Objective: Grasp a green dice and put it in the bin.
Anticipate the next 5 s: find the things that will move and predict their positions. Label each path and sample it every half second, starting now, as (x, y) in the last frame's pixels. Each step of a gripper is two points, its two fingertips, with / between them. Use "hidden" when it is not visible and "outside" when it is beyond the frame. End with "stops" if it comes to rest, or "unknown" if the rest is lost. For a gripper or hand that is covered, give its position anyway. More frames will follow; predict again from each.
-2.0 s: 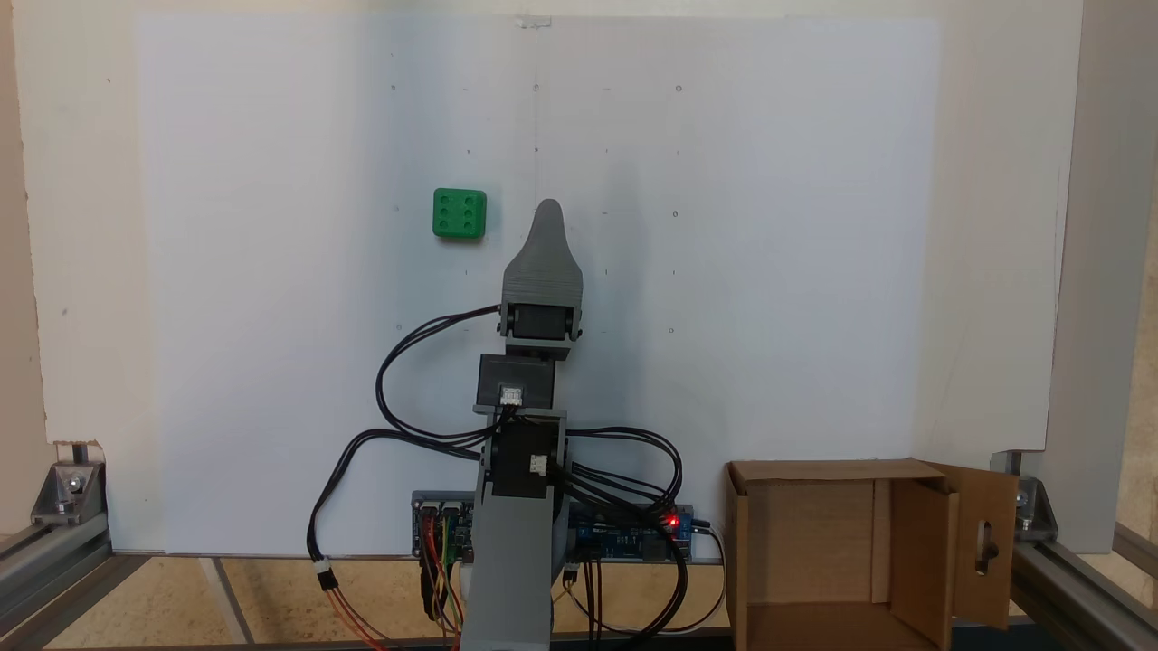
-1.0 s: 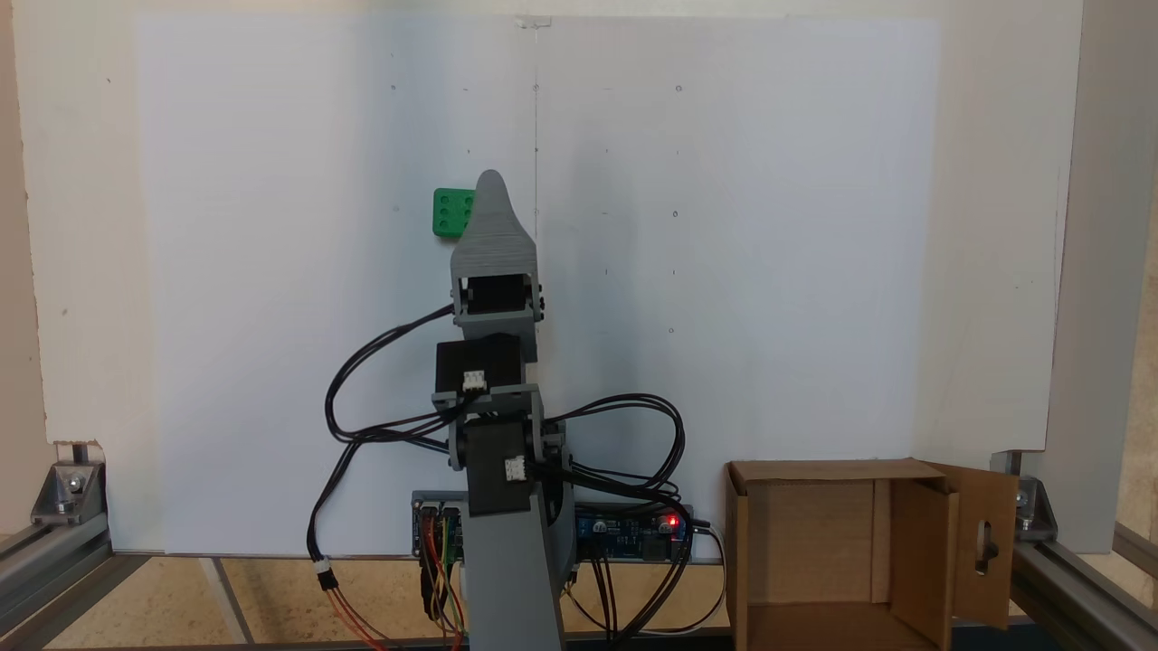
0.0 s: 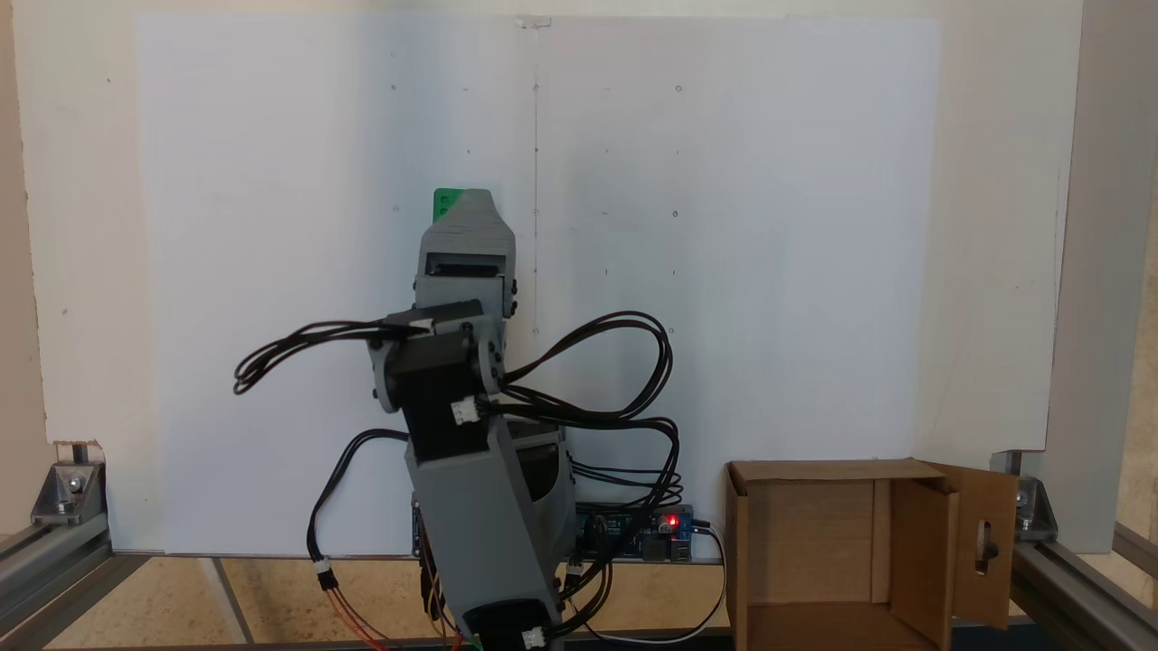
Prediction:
gripper: (482, 191)/(476, 275) (424, 185)/(425, 269) (424, 173)/(423, 256) (423, 159)/(423, 239) (439, 171)/(430, 248) (439, 167)/(429, 243) (446, 157)/(434, 231) (455, 167)/(442, 240) (459, 166)/(446, 238) (463, 164)/(450, 234) (470, 168)/(456, 236)

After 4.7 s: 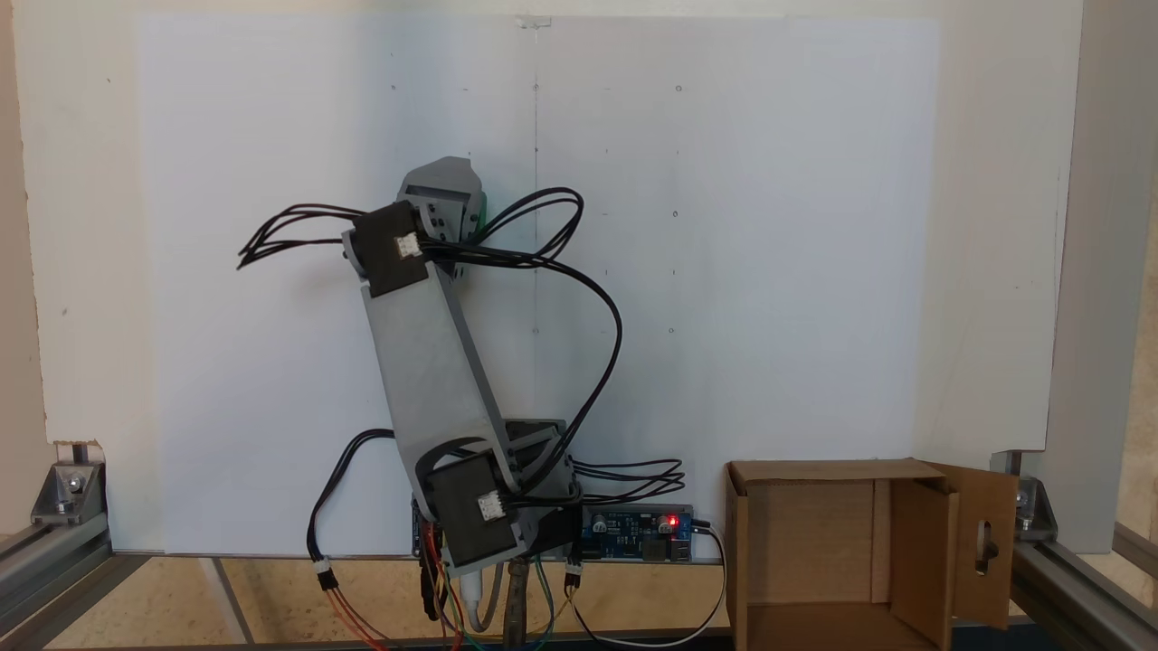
green dice: (460, 213) hidden hidden hidden hidden hidden hidden hidden (822, 481) (841, 564) (861, 578)
gripper: (466, 165)/(452, 235) (477, 166)/(461, 233) (479, 166)/(463, 232) (477, 166)/(463, 227) (473, 189)/(465, 222) (481, 195)/(473, 228) (521, 173)/(502, 211) (697, 240)/(661, 264) (874, 530)/(829, 531) (892, 580)/(852, 578) (904, 582)/(860, 579)

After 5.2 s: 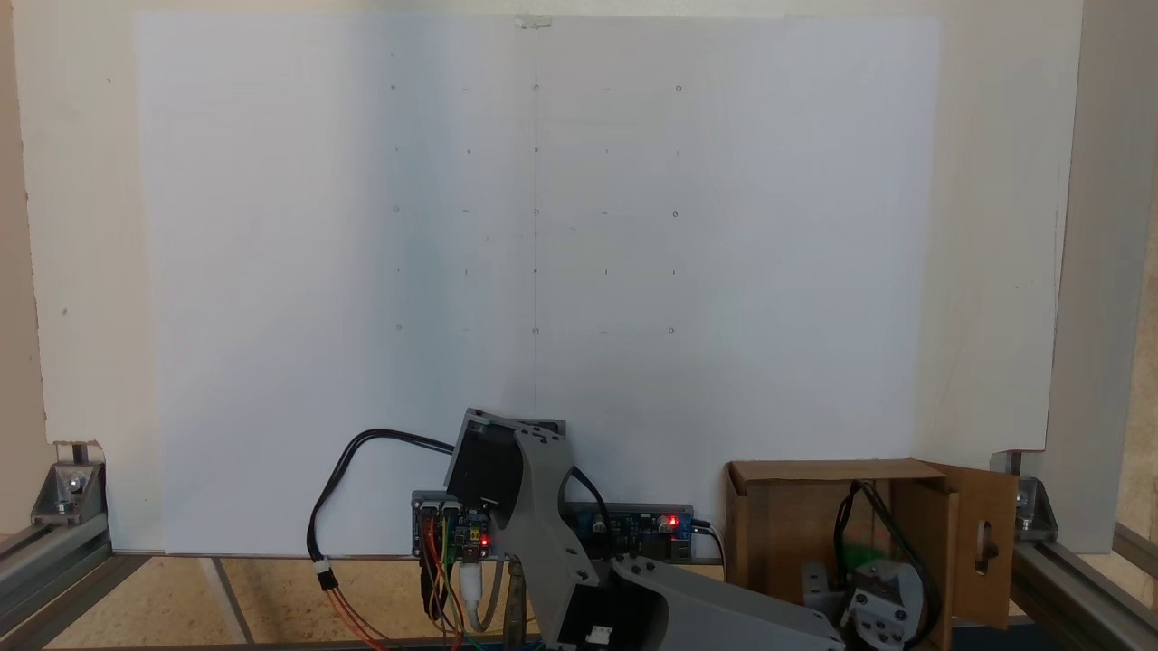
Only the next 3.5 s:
green dice: (868, 584) (854, 568) stops
gripper: (931, 584)/(860, 579) (1047, 381)/(951, 377) (733, 102)/(684, 152) (558, 132)/(547, 182) (529, 160)/(525, 185) (527, 193)/(523, 193) (545, 200)/(539, 205) (549, 216)/(543, 225)

